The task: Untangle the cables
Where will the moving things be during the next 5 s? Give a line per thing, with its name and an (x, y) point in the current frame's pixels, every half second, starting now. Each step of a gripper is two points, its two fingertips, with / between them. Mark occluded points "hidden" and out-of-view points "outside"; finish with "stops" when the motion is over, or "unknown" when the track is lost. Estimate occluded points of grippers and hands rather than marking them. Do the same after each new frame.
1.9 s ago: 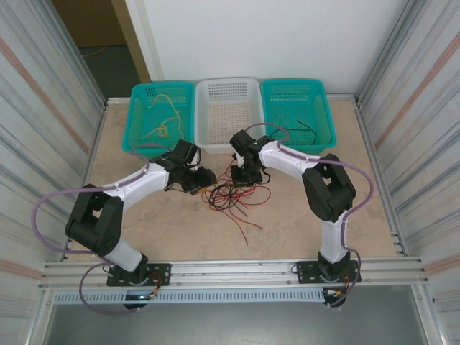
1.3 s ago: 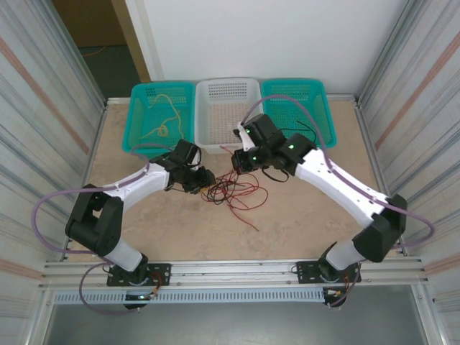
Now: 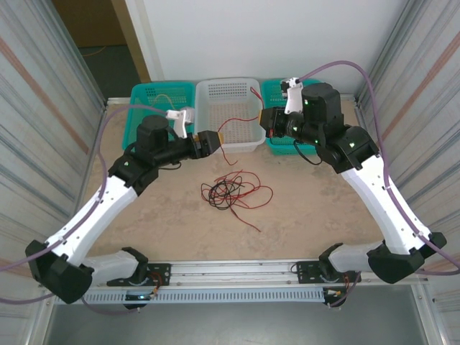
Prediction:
short red cable: (237, 124) (242, 121) (252, 122) (232, 106) (230, 109) (232, 116) (235, 123) stops
black cable: (222, 193) (222, 193) (222, 193) (222, 193) (222, 193) (222, 193) (222, 193) (222, 193) (218, 189) (215, 180) (221, 166)
robot's left gripper: (211, 140)/(222, 138) (230, 141)/(230, 141) (250, 161)/(251, 162) (227, 118)/(227, 119) (217, 95)/(228, 94) (206, 115)/(219, 113) (195, 169)/(207, 167) (177, 185)/(186, 179) (181, 181)/(189, 174) (203, 170)/(211, 167) (205, 164)/(212, 162)
robot's right gripper: (261, 114)/(261, 114) (264, 110)/(264, 110) (263, 104)/(263, 104) (267, 103)/(280, 109) (279, 142)/(292, 146) (263, 156)/(277, 159) (242, 182)/(254, 184) (208, 188)/(218, 187) (213, 187)/(213, 187) (218, 156)/(218, 156) (231, 135)/(232, 135)

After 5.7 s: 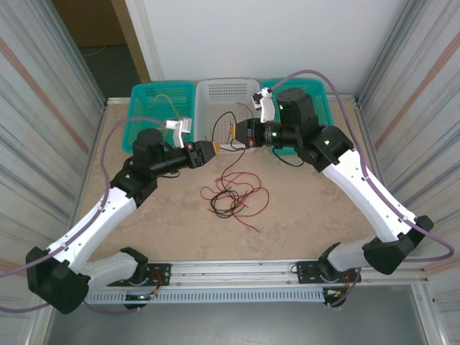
black cable: (229, 147) (225, 153) (223, 157) (239, 141) (280, 101) (291, 107) (285, 116) stops
long red cable: (229, 188) (229, 188) (229, 188) (229, 188) (229, 188) (229, 188) (229, 188) (230, 187) (234, 177) (238, 166) (242, 158)
black cable: (226, 203) (226, 203) (226, 203) (226, 203) (226, 203) (226, 203) (226, 203) (227, 204) (228, 208) (230, 212) (231, 215)
coiled black cable: (226, 204) (226, 204) (226, 204) (226, 204) (226, 204) (226, 204) (226, 204) (226, 205) (227, 210) (229, 215) (230, 218)
robot's left gripper: (214, 147)/(219, 147) (207, 134)/(208, 134) (202, 129)/(203, 129) (189, 135)/(203, 135) (187, 157)/(201, 154) (190, 176)/(203, 172) (193, 195)/(205, 191) (197, 198)/(206, 194) (210, 187)/(210, 187) (210, 165)/(210, 165) (212, 159)/(213, 159)
robot's right gripper: (233, 131)/(233, 131) (226, 143)/(227, 143) (222, 163)/(223, 163) (236, 136)/(236, 136) (298, 67)/(298, 67) (300, 82)/(310, 88) (269, 124)/(282, 127) (253, 169)/(265, 171) (249, 163)/(261, 165) (243, 147)/(257, 150) (237, 139)/(245, 143)

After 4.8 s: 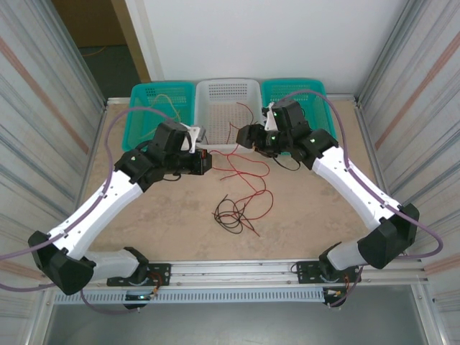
long red cable: (240, 160) (245, 154) (246, 150) (246, 148) (246, 151) (245, 152) (233, 149) (212, 134) (203, 82) (220, 95) (231, 114)
robot's left gripper: (212, 162)/(213, 162) (214, 161)/(215, 161) (241, 164)/(242, 165) (227, 161)/(227, 161) (222, 159)/(222, 159) (222, 159)/(222, 159) (198, 160)/(199, 160) (191, 162)/(191, 161) (188, 100)/(188, 100) (209, 98)/(210, 97) (220, 126)/(221, 126)
robot's right gripper: (237, 139)/(249, 144) (238, 136)/(238, 136) (233, 111)/(233, 111) (259, 109)/(271, 118) (252, 150)/(264, 153) (253, 159)/(257, 160) (276, 132)/(277, 132) (275, 109)/(283, 116) (293, 122)/(302, 130) (291, 132)/(299, 138) (290, 135)/(299, 141)

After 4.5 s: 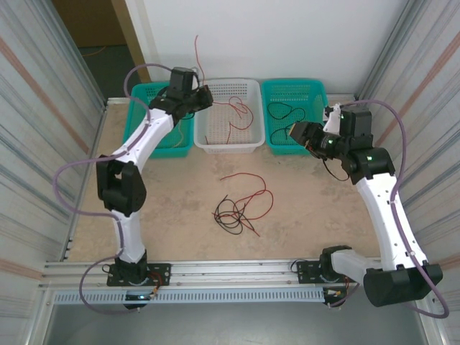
long red cable: (220, 95) (231, 114) (229, 116) stops
black cable: (231, 215) (231, 215) (231, 215) (231, 215) (231, 215) (229, 215) (227, 216) (224, 202) (221, 183) (218, 165) (217, 166)
coiled black cable: (230, 218) (230, 218) (230, 218) (230, 218) (230, 218) (228, 217) (226, 216) (228, 212) (230, 207) (232, 201) (232, 201)
robot's left gripper: (210, 98)/(210, 98) (219, 126)/(221, 126) (210, 124)/(231, 124) (201, 117)/(226, 119) (182, 164)/(199, 162) (180, 165)/(192, 162) (183, 166)/(193, 163) (191, 169)/(198, 166) (203, 174)/(212, 171) (204, 170)/(212, 168) (202, 165)/(208, 163)
robot's right gripper: (291, 132)/(299, 139) (290, 135)/(299, 141) (288, 136)/(297, 142) (265, 147)/(276, 152) (234, 200)/(244, 200) (230, 206)/(238, 206) (235, 207)/(235, 207) (230, 183)/(230, 183) (230, 168)/(230, 168) (229, 161)/(230, 161) (229, 162)/(229, 162)

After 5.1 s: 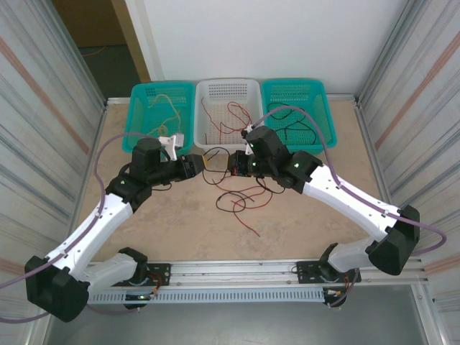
black cable: (216, 166) (216, 170) (221, 172) (224, 171) (222, 169) (220, 166) (218, 163) (197, 171) (197, 180) (208, 180) (213, 180)
robot's left gripper: (202, 164)/(208, 163) (206, 164)/(206, 164) (203, 168)/(204, 168) (208, 174)/(208, 174) (183, 171)/(196, 167) (199, 168)/(206, 160) (203, 168)/(206, 162) (195, 156)/(195, 156) (191, 155)/(191, 155) (206, 148)/(206, 148) (208, 145)/(208, 145)
robot's right gripper: (229, 163)/(229, 163) (228, 169)/(228, 169) (237, 168)/(237, 168) (244, 160)/(244, 160) (245, 159)/(246, 159) (244, 157)/(244, 158) (235, 157)/(236, 157) (235, 160)/(241, 161) (237, 170)/(251, 172) (208, 173)/(222, 168) (207, 176)/(210, 175)

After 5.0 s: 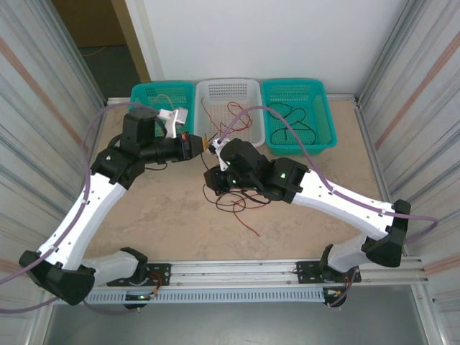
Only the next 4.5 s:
black cable: (213, 180) (230, 152) (233, 150) (236, 147) (240, 146) (249, 148) (261, 146) (255, 169) (236, 185) (236, 182)
robot's left gripper: (208, 145)/(208, 145) (195, 154)/(205, 149) (209, 168)/(217, 164) (221, 170)/(227, 167) (228, 171)/(230, 170) (228, 185)/(228, 185) (236, 197)/(237, 198) (235, 186)/(235, 186) (223, 173)/(223, 173) (224, 171)/(224, 171)
robot's right gripper: (207, 176)/(210, 175) (228, 149)/(229, 149) (246, 128)/(246, 128) (242, 126)/(242, 126) (240, 126)/(240, 126) (273, 100)/(273, 100) (294, 88)/(294, 88) (288, 103)/(301, 114) (256, 151)/(272, 160) (232, 161)/(248, 162)

